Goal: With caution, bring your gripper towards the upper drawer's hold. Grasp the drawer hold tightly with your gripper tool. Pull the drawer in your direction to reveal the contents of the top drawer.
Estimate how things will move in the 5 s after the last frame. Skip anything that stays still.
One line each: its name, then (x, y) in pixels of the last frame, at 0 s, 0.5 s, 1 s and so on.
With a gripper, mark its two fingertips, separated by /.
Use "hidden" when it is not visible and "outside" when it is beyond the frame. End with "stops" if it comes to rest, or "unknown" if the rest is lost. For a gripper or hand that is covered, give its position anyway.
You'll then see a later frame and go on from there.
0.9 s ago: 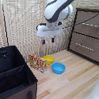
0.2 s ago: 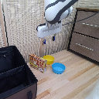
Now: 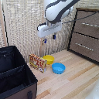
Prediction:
gripper: (54, 39)/(47, 42) (55, 35)/(48, 39) (57, 35)/(50, 40) (59, 32)/(52, 38) (60, 29)/(54, 36) (64, 29)/(58, 37) (66, 28)/(62, 37) (67, 27)/(64, 37) (70, 24)/(67, 34) (76, 23)/(73, 33) (84, 23)/(81, 32)

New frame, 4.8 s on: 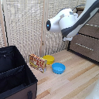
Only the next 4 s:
brown fabric drawer: (90, 24) (90, 24) (90, 24) (90, 24) (90, 25) (88, 26) (85, 28) (82, 30) (81, 31)
gripper: (80, 23)/(78, 33) (89, 22)/(86, 31) (97, 20)/(94, 29) (97, 23)/(97, 28) (97, 24)/(97, 25) (92, 26)/(92, 27) (85, 28)/(84, 30) (77, 32)/(77, 33) (77, 30)/(76, 35)

